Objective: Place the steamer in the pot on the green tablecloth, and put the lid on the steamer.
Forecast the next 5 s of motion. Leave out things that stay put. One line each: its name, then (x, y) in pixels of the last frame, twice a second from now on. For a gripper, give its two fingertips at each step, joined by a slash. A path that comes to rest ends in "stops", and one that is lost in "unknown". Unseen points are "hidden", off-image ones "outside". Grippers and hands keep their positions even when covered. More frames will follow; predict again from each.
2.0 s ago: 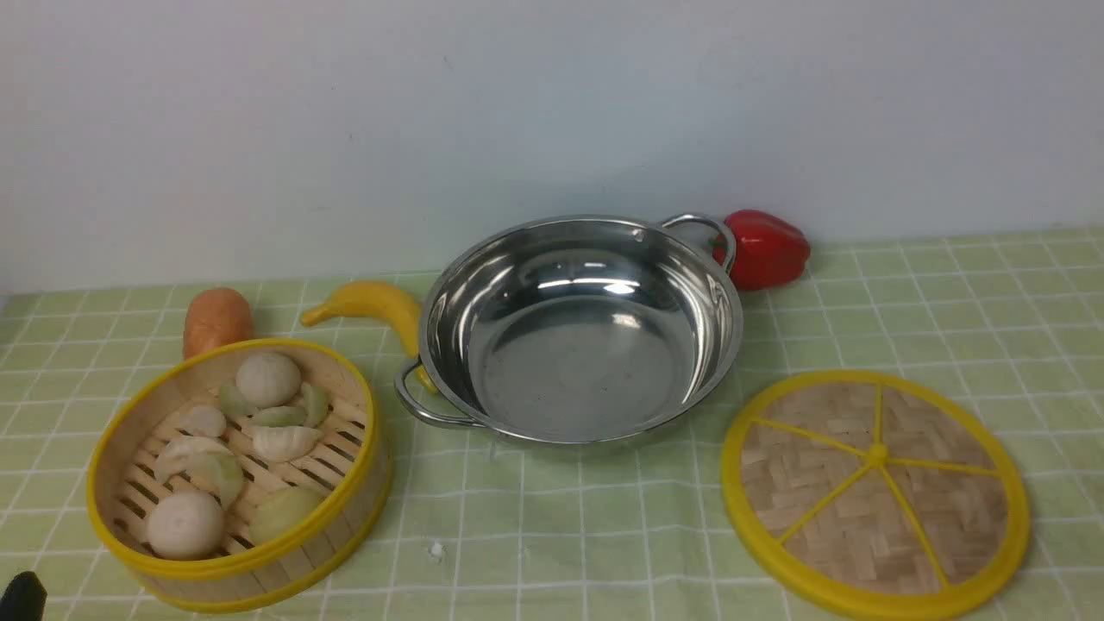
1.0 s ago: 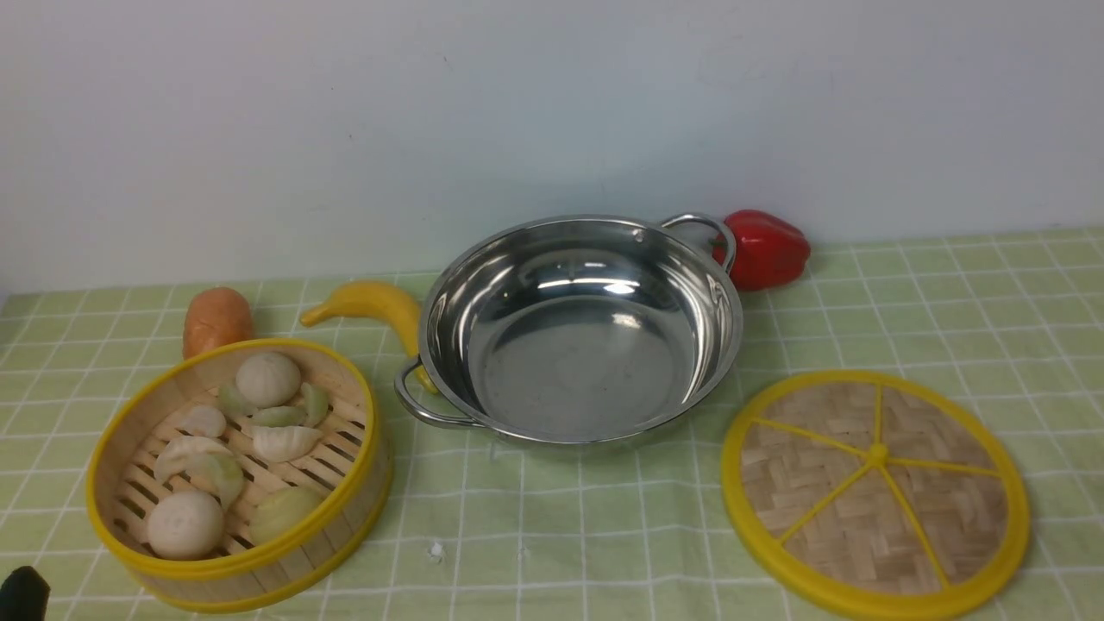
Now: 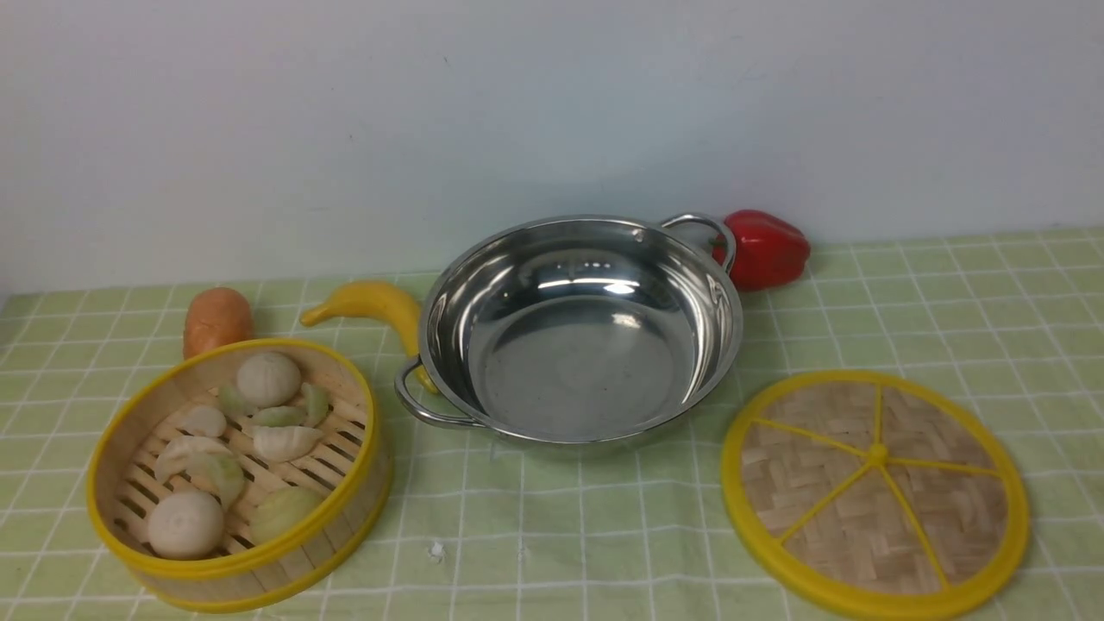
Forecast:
bamboo steamer with dumplings: (240, 474) (240, 474) (240, 474) (240, 474) (211, 416) (182, 358) (460, 264) (571, 290) (581, 323) stops
robot's left gripper: outside outside outside/(32, 427) (59, 472)/(98, 462) (109, 504)/(116, 502) (44, 408)/(53, 406) (307, 199)/(314, 200) (467, 248)/(473, 249) (472, 296)/(477, 297) (469, 296)/(474, 297) (474, 310)/(479, 311)

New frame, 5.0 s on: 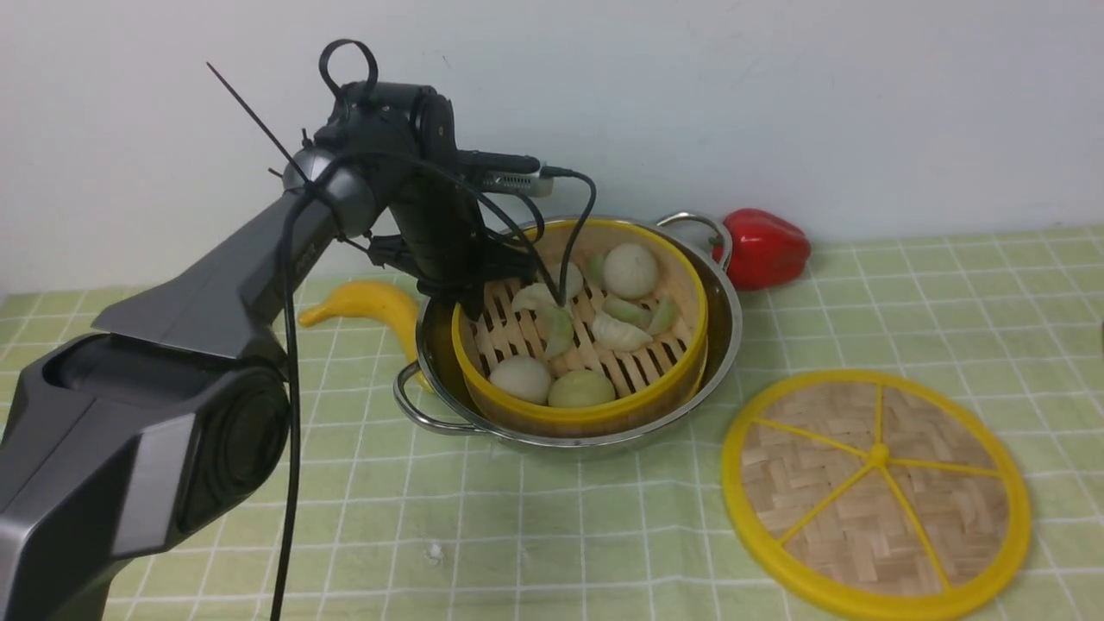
yellow-rimmed woven lid: (876, 493) (876, 493) (876, 493) (876, 493) (876, 493) (888, 493) (720, 268) (608, 267) (584, 295) (581, 307) (578, 312)
robot's left gripper: (474, 310)/(479, 311) (444, 270)/(486, 278) (423, 99)/(486, 104) (231, 133)/(231, 133) outside outside outside outside/(1, 613) outside/(2, 614) outside/(2, 614) (6, 616)/(11, 617)
robot's right gripper: outside (1024, 419)/(1062, 418) (924, 408)/(960, 402) (883, 428)/(916, 422) (872, 461)/(904, 455) (883, 457)/(903, 453) (758, 183)/(779, 178) (602, 239)/(620, 233) (584, 270)/(601, 264) (575, 274)/(591, 268) (568, 283)/(584, 277)

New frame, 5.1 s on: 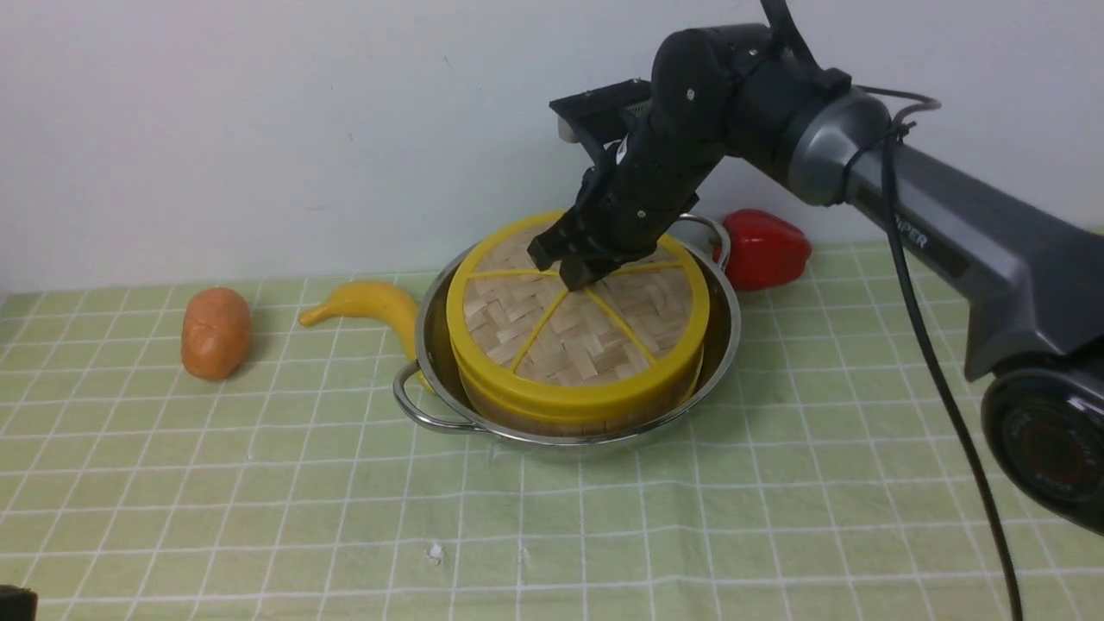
robot's left gripper: (6, 616)/(11, 618) (6, 616)/(11, 618) (6, 616)/(12, 618) (7, 616)/(12, 618) (7, 616)/(12, 618) (7, 617)/(12, 618) (7, 616)/(12, 618) (6, 616)/(12, 618) (6, 616)/(12, 618) (0, 614)/(8, 616) outside
robot's right gripper: (567, 282)/(583, 276) (570, 281)/(586, 275) (572, 268)/(588, 262) (570, 280)/(586, 274) (568, 283)/(584, 278) (569, 279)/(585, 274) (571, 272)/(587, 267) (569, 272)/(586, 267) (564, 281)/(580, 276) (530, 240)/(580, 228) outside

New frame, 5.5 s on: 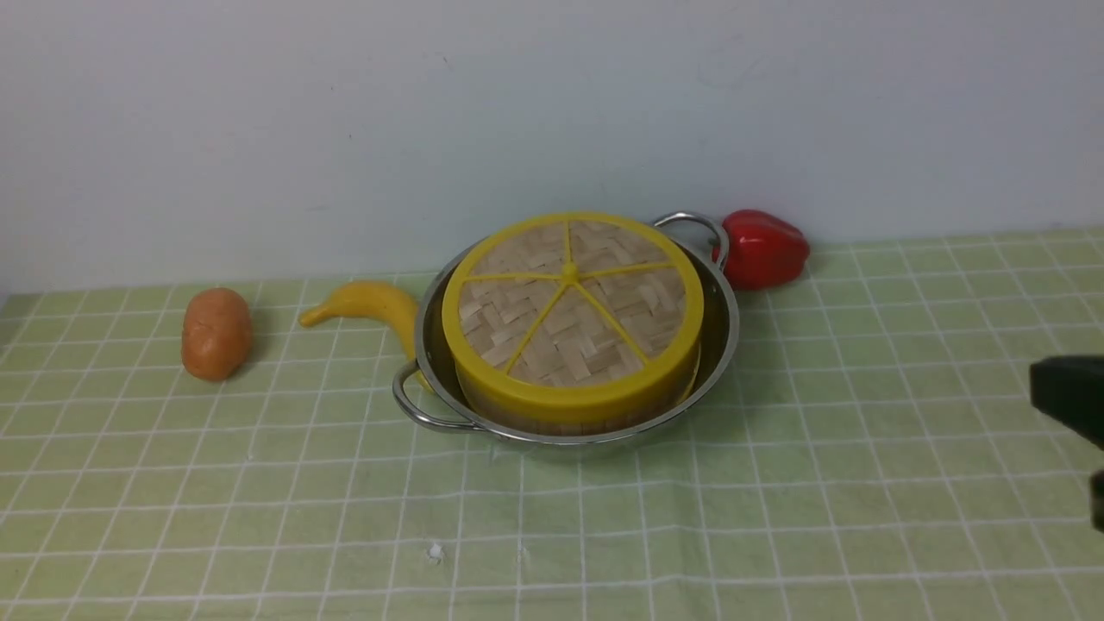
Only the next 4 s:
robot's left gripper: outside outside outside outside outside outside/(19, 593) outside/(28, 593) stops
robot's right gripper: (1062, 366)/(1062, 366) (1089, 405)/(1093, 403) outside outside outside outside stops

